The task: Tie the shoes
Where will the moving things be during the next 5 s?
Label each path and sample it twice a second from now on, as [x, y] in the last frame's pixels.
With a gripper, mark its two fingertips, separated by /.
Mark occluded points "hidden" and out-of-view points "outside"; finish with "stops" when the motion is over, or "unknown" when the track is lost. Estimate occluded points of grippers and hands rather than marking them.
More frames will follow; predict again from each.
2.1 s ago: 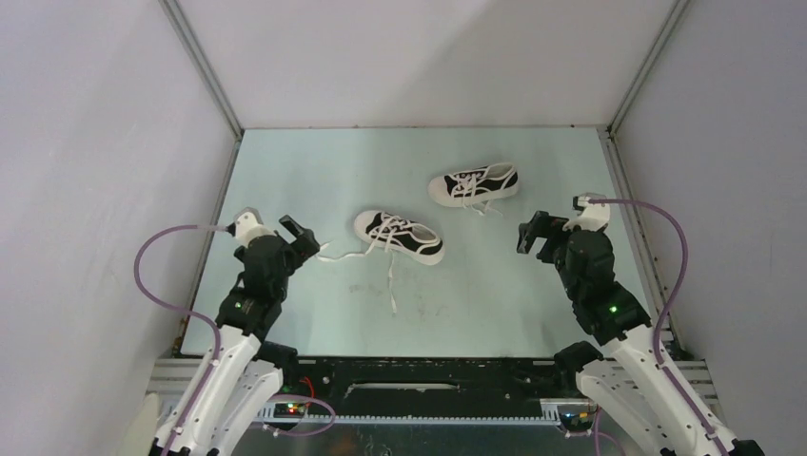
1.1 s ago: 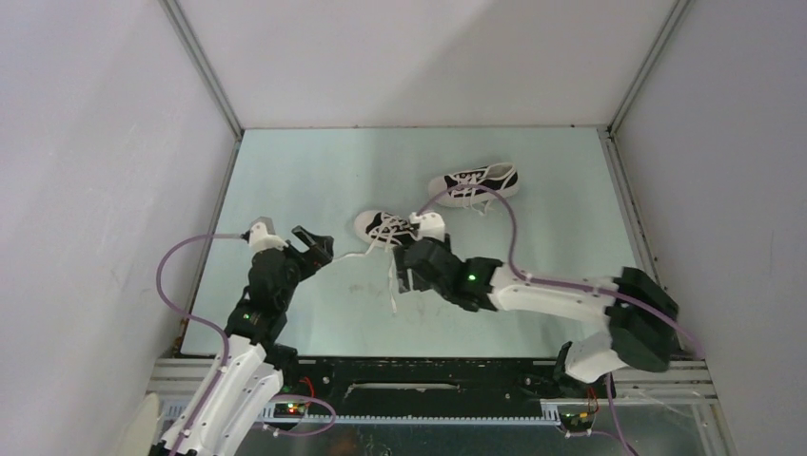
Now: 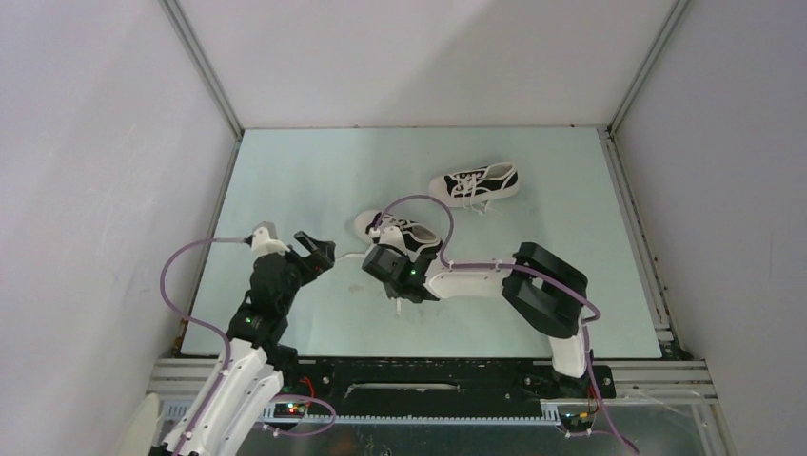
black and white sneaker with white laces: [398, 237] [398, 237] [398, 237] [398, 237] [410, 241] [427, 248] [412, 238] [405, 234] stops
robot's left gripper: [305, 259]/[331, 244] [326, 261]/[351, 249] [333, 237]/[355, 228] [355, 195]/[372, 187] [371, 230]/[384, 221] [400, 280]/[414, 276] [368, 268]/[387, 263] [365, 277]/[386, 277] [383, 285]/[403, 292] [391, 285]/[410, 294] [415, 286]/[415, 286]
robot's right gripper: [395, 283]/[395, 283] [419, 228]/[419, 228] [433, 269]/[433, 269] [427, 279]/[442, 271] [442, 285]/[457, 281] [458, 266]/[476, 264] [426, 236]/[443, 235] [424, 252]/[442, 247] [420, 303]/[436, 295] [441, 301]/[441, 301] [483, 264]/[483, 264]

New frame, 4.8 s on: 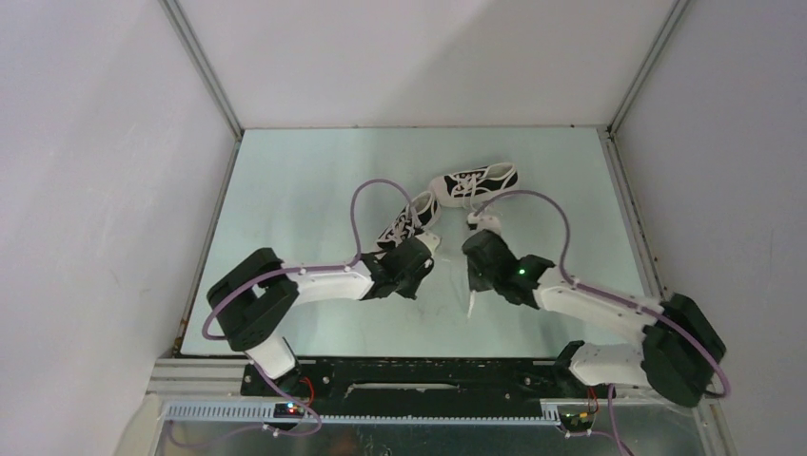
robot's left gripper: [413, 285]/[415, 286] [429, 281]/[429, 281] [441, 217]/[441, 217] [454, 184]/[454, 184] [388, 208]/[402, 211] [359, 236]/[359, 236] [382, 236]/[382, 236] [389, 263]/[389, 263] [391, 238]/[404, 239] [400, 245]/[413, 246] [406, 246]/[406, 246]
robot's right gripper: [472, 276]/[472, 276] [507, 249]/[507, 249] [500, 246]/[500, 246] [490, 191]/[490, 191] [471, 212]/[471, 212] [466, 261]/[466, 261] [467, 259]/[467, 259] [469, 259]/[469, 259] stops

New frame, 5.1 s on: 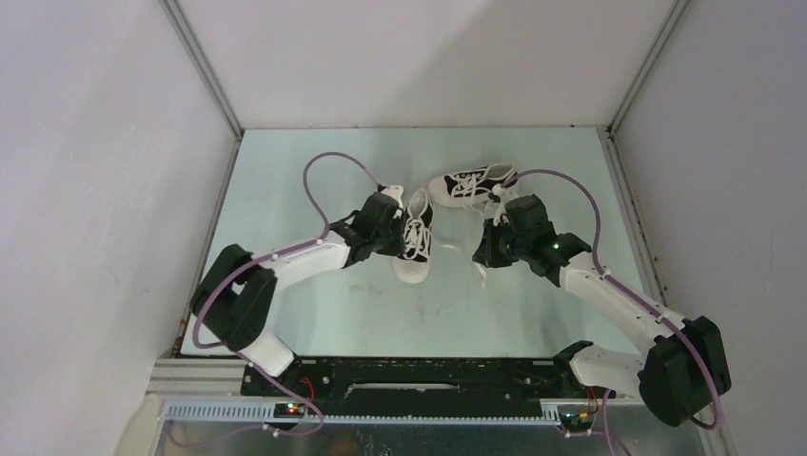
robot's left gripper: [404, 245]/[404, 245] [387, 241]/[387, 241] [423, 246]/[423, 246] [442, 257]/[459, 267] [382, 244]/[402, 244] [389, 243]/[407, 239] [397, 241]/[404, 239] [405, 237]/[406, 237] [406, 237]/[406, 237] [406, 243]/[406, 243] [395, 247]/[404, 246]
robot's right gripper: [474, 257]/[474, 257] [471, 243]/[471, 243] [461, 209]/[461, 209] [467, 219]/[467, 219] [443, 248]/[443, 248] [401, 266]/[401, 266] [387, 263]/[387, 263] [399, 261]/[412, 257] [426, 242]/[433, 241] [415, 243]/[415, 243] [404, 257]/[405, 257]

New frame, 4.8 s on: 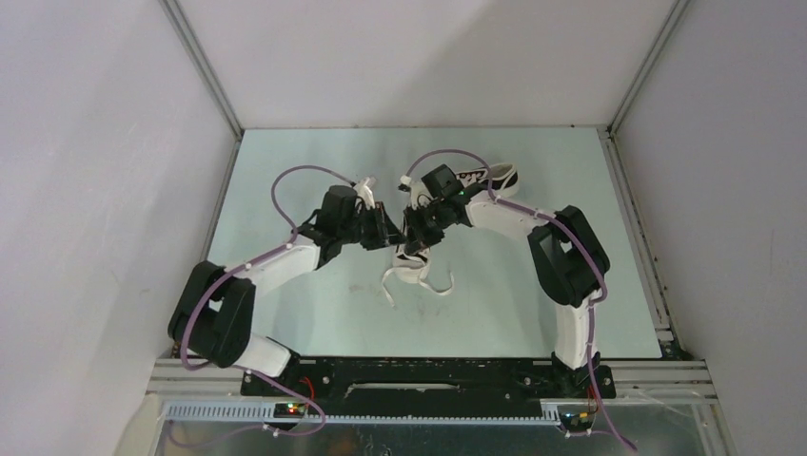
robot's left gripper: [403, 241]/[407, 240] [379, 271]/[387, 270] [390, 277]/[394, 276] [397, 274]/[402, 274] [398, 269]/[402, 268] [390, 264]/[395, 264] [386, 242]/[394, 241] [396, 232]/[405, 225] [404, 237]/[412, 228] [412, 229]/[412, 229] [412, 224]/[412, 224]
robot's right gripper: [406, 254]/[407, 254] [403, 258]/[405, 258] [404, 261]/[406, 260] [402, 264]/[406, 262] [404, 267]/[404, 267] [419, 236]/[419, 236] [418, 237]/[418, 237] [413, 239]/[413, 239] [407, 236]/[407, 236] [411, 243]/[418, 236] [437, 254]/[451, 246]

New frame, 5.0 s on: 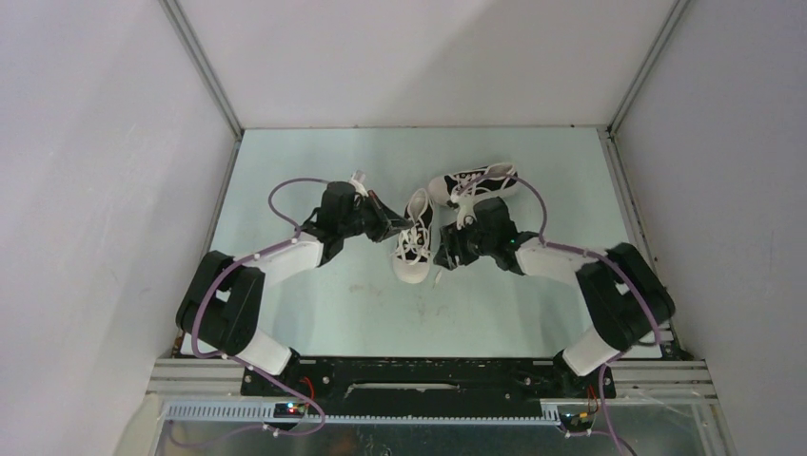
robot's left gripper: [412, 224]/[412, 224] [411, 226]/[411, 226] [409, 224]/[409, 224] [401, 211]/[401, 211] [381, 207]/[381, 207] [360, 209]/[360, 209] [345, 227]/[345, 227] [363, 238]/[363, 238] [387, 241]/[387, 241] [398, 239]/[398, 239] [403, 243]/[403, 243]
robot's right gripper: [434, 260]/[448, 252] [425, 258]/[434, 253] [431, 258]/[431, 258] [449, 265]/[449, 265] [455, 268]/[455, 268] [474, 264]/[474, 264] [508, 261]/[508, 261] [494, 262]/[497, 262] [443, 253]/[461, 245] [435, 252]/[451, 238] [443, 239]/[443, 239]

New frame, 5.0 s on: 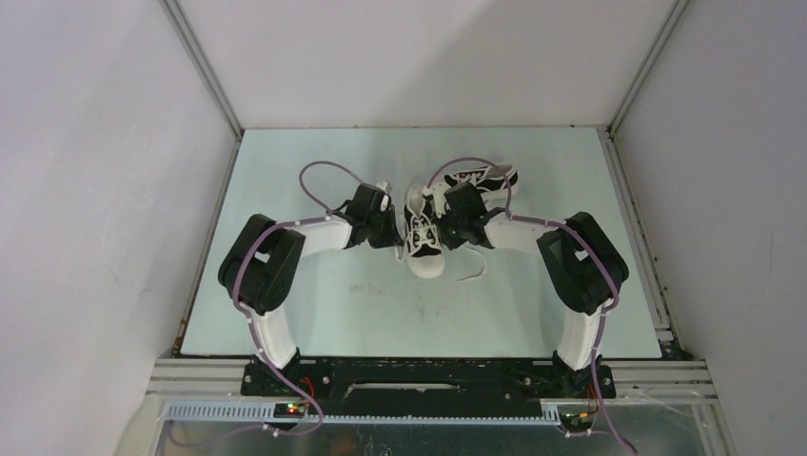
robot's left gripper: [403, 244]/[403, 244] [368, 256]/[368, 256] [352, 244]/[352, 244] [338, 219]/[338, 219] [350, 236]/[350, 236] [362, 243]/[385, 238] [365, 225]/[390, 233] [386, 230]/[402, 242] [395, 242]/[397, 244] stops
robot's right gripper: [443, 240]/[443, 240] [454, 248]/[454, 248] [469, 235]/[469, 235] [475, 218]/[475, 218] [469, 231]/[469, 231] [458, 244]/[458, 244] [457, 245]/[465, 244] [461, 236]/[471, 234] [445, 249]/[464, 247] [431, 246]/[448, 246] [442, 249]/[442, 249]

